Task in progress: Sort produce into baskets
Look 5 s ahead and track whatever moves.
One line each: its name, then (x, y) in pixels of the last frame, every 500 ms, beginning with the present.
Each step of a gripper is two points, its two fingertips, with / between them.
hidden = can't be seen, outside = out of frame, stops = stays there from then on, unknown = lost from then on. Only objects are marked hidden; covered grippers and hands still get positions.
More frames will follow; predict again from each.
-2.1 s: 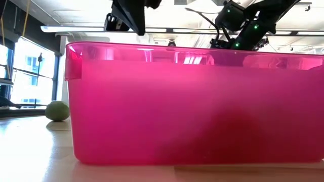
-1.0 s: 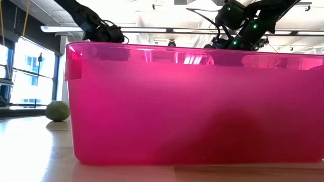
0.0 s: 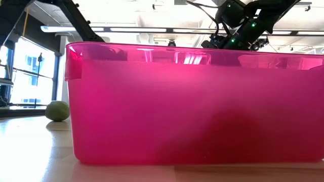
robot's left gripper: (121, 111)/(127, 110) (122, 115)/(125, 114) (128, 106)/(128, 106) (131, 101)/(130, 102) (130, 106)/(130, 109) (133, 107)/(133, 110) (133, 107)/(133, 110) (132, 108)/(132, 110) (132, 88)/(132, 90) (139, 51)/(138, 50) (141, 30)/(140, 25)

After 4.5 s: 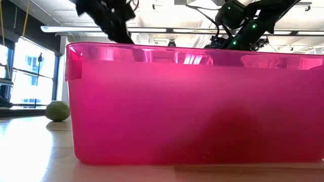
pink translucent plastic bin: (198, 105) (198, 105) (198, 105) (198, 105) (198, 105) (198, 105) (198, 105) (192, 105) (174, 106) (172, 106) (170, 106)
beige garlic bulb: hidden hidden (166, 15) (177, 39) (174, 70) hidden hidden hidden hidden hidden hidden
robot's left gripper: (139, 51)/(138, 50) (141, 30)/(140, 25) outside (188, 43)/(180, 39) (183, 71)/(171, 68) (183, 85)/(169, 79) (139, 87)/(129, 85) (125, 100)/(125, 100) (125, 99)/(125, 99) (114, 75)/(114, 75) (165, 46)/(165, 46)
robot's right gripper: (209, 80)/(209, 80) (208, 81)/(208, 81) (210, 83)/(210, 83) (213, 86)/(213, 86) stops

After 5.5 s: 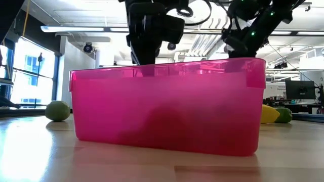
robot's left gripper: (149, 82)/(149, 82) (137, 89)/(137, 89) (138, 87)/(138, 87) (162, 66)/(162, 66) (184, 53)/(184, 53) (205, 57)/(205, 57) (191, 56)/(191, 56) (162, 63)/(162, 63) (156, 67)/(156, 67) (155, 68)/(155, 67) (156, 64)/(156, 64)
robot's right gripper: (223, 76)/(223, 76) (226, 71)/(226, 71) (226, 71)/(226, 71) (226, 70)/(226, 70) (217, 63)/(217, 63) (216, 74)/(216, 74) (209, 97)/(213, 99) (203, 111)/(209, 113) (206, 114)/(206, 115) (213, 98)/(213, 98) (208, 59)/(208, 59)

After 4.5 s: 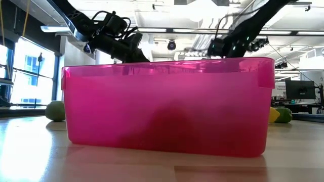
pink translucent plastic bin: (169, 107) (169, 107) (169, 107) (169, 107) (169, 107) (194, 107) (225, 108) (231, 108) (231, 108) (231, 108) (227, 108)
white garlic bulb: hidden hidden (210, 34) (217, 39) (224, 44) (230, 54) (236, 66) hidden hidden hidden hidden
robot's left gripper: (155, 68)/(155, 67) (156, 64)/(156, 64) (148, 56)/(148, 56) (145, 53)/(145, 53) (145, 53)/(145, 53) (144, 55)/(144, 55) (143, 58)/(143, 58) (143, 58)/(143, 58) (138, 51)/(138, 51) (129, 43)/(129, 43) (128, 43)/(128, 43)
robot's right gripper: (213, 98)/(213, 98) (208, 59)/(208, 59) (254, 17)/(254, 17) (266, 34)/(266, 34) (266, 33)/(266, 33) (272, 51)/(272, 51) (282, 62)/(282, 62) (253, 66)/(253, 66) (216, 71)/(222, 77) (152, 48)/(153, 50) (139, 78)/(139, 78)

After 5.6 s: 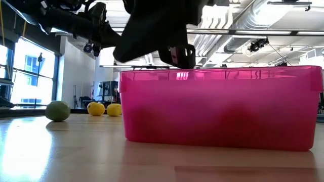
robot's left gripper: (128, 43)/(128, 43) (128, 43)/(128, 43) (128, 43)/(128, 43) (128, 43)/(128, 43) (128, 44)/(128, 44) (125, 51)/(125, 51) (124, 52)/(124, 52) (124, 51)/(124, 51) (121, 55)/(121, 55) stops
robot's right gripper: (120, 53)/(120, 53) (136, 66)/(136, 66) (134, 66)/(134, 66) (133, 46)/(133, 46) (125, 26)/(125, 26) (101, 50)/(101, 50) (114, 71)/(114, 71) (175, 70)/(175, 70) (225, 84)/(225, 84) (242, 89)/(256, 91) (239, 97)/(257, 101)

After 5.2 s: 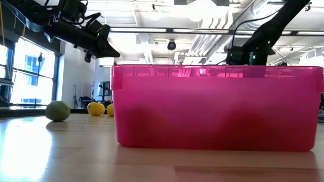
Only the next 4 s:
robot's right gripper: (240, 107)/(259, 110) (242, 116)/(258, 117) (237, 104)/(245, 106) (192, 69)/(199, 73) (177, 92)/(184, 94) (181, 99)/(188, 100) (176, 84)/(183, 86) (180, 97)/(186, 99) (181, 98)/(188, 99)

